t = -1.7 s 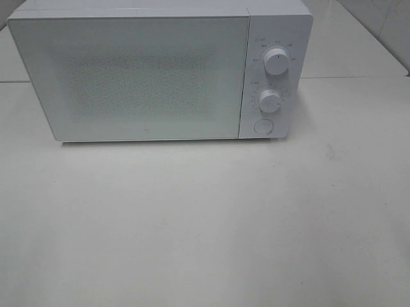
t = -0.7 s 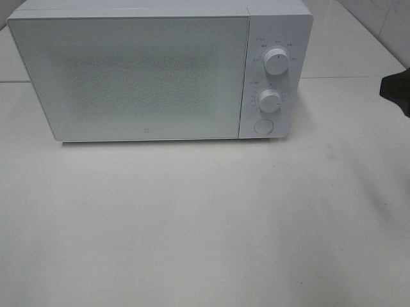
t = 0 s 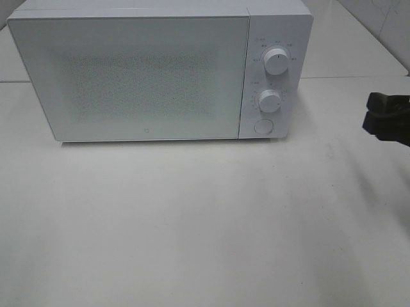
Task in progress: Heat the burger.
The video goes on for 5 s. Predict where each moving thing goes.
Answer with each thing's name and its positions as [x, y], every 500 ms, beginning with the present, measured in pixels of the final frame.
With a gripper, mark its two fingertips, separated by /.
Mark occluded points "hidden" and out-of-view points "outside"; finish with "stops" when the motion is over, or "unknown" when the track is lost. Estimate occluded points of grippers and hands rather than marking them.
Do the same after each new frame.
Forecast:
right gripper: [368, 104]/[373, 96] [314, 119]/[318, 113] [281, 128]/[285, 123] [283, 126]/[286, 121] [285, 124]/[287, 119] [291, 137]/[291, 132] [280, 144]/[280, 138] [263, 138]/[263, 133] [258, 131]/[258, 126] stops

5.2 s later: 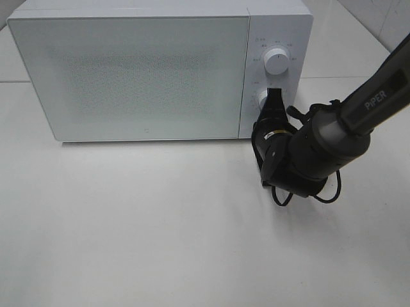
white microwave door: [133, 77] [133, 86] [113, 115] [70, 152] [41, 162] stops
right gripper: [261, 129]/[261, 124] [261, 128]/[261, 124] [260, 128]/[260, 123] [259, 126]/[259, 122] [259, 122]/[259, 117] [258, 123]/[258, 118] [238, 142]/[241, 136] [250, 162]/[256, 155] [270, 153]/[292, 148] [317, 181]/[351, 171] [368, 206]/[409, 198]

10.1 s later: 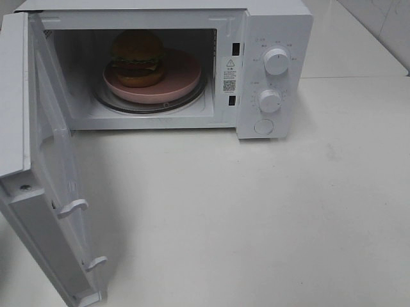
white microwave door: [41, 162] [41, 162] [41, 162] [80, 146] [131, 91] [133, 81] [133, 77] stops
left gripper: outside outside outside [38, 113]/[33, 110] [94, 79]/[88, 76] [138, 55]/[133, 53] [183, 52]/[177, 51] [197, 55]/[191, 54] [216, 93]/[207, 89] [192, 180]/[170, 184] [88, 180]/[26, 178]

